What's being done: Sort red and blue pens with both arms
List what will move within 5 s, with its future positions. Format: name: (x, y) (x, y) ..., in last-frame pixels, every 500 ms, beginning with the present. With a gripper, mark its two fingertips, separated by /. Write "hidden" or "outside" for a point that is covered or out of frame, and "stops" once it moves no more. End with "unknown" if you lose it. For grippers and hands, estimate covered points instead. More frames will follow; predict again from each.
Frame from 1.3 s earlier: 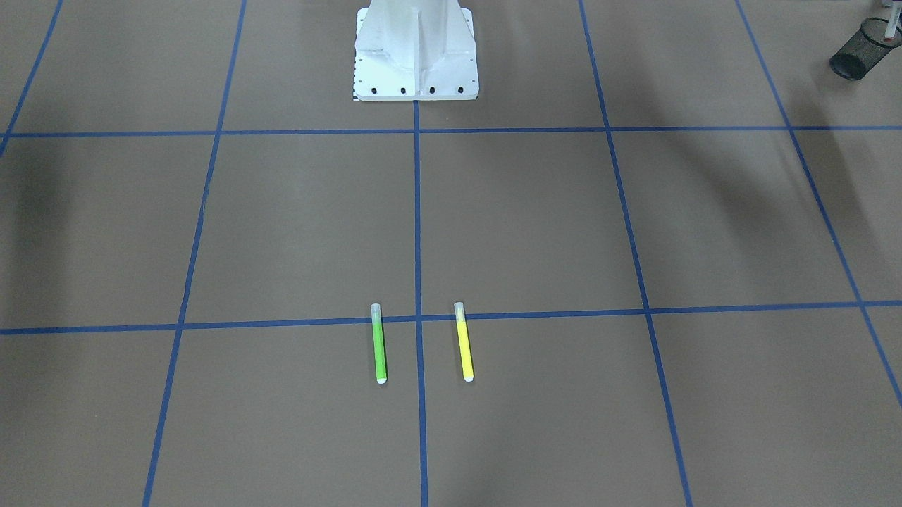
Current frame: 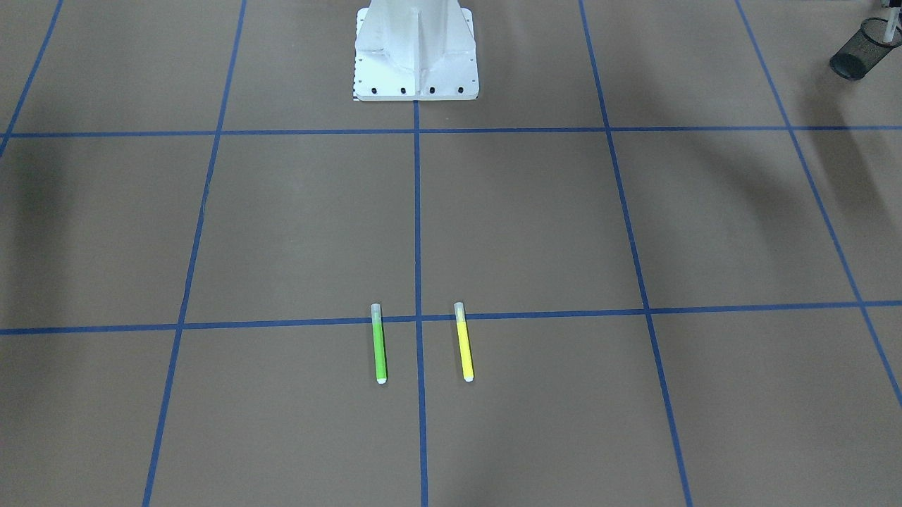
red pen: (895, 16) (896, 17) (896, 20) (879, 33) (871, 39) stops
robot's left gripper: outside/(893, 1) (901, 7)/(896, 10) (901, 8)/(895, 11) outside/(900, 24) outside outside outside outside outside stops

